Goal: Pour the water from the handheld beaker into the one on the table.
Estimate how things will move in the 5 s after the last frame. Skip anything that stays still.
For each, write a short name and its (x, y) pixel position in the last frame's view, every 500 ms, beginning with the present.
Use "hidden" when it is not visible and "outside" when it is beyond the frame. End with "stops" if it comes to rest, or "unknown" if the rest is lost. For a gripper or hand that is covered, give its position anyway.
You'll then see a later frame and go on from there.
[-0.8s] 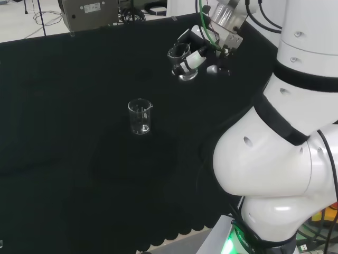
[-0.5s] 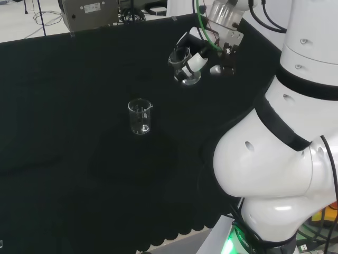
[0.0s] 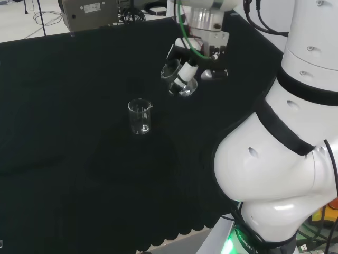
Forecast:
clear glass beaker: (179, 78) (174, 84) (168, 91) (164, 95) (162, 94) (160, 94) (158, 94) (156, 94) (156, 94) (155, 94) (153, 95)
robot's hand: (169, 83) (161, 95) (159, 100) (156, 104) (154, 103) (153, 103) (153, 103) (151, 103) stops

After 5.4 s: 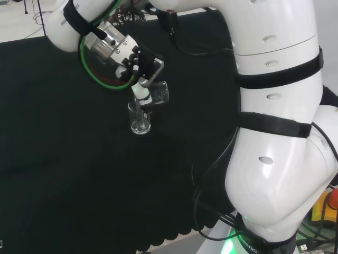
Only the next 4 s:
clear glass beaker: (151, 94) (151, 94) (151, 93) (152, 93) (154, 91) (156, 89) (158, 86) (159, 83) (161, 80)
robot's hand: (148, 103) (149, 103) (147, 102) (149, 102) (151, 101) (152, 99) (152, 96) (152, 92) (153, 88)

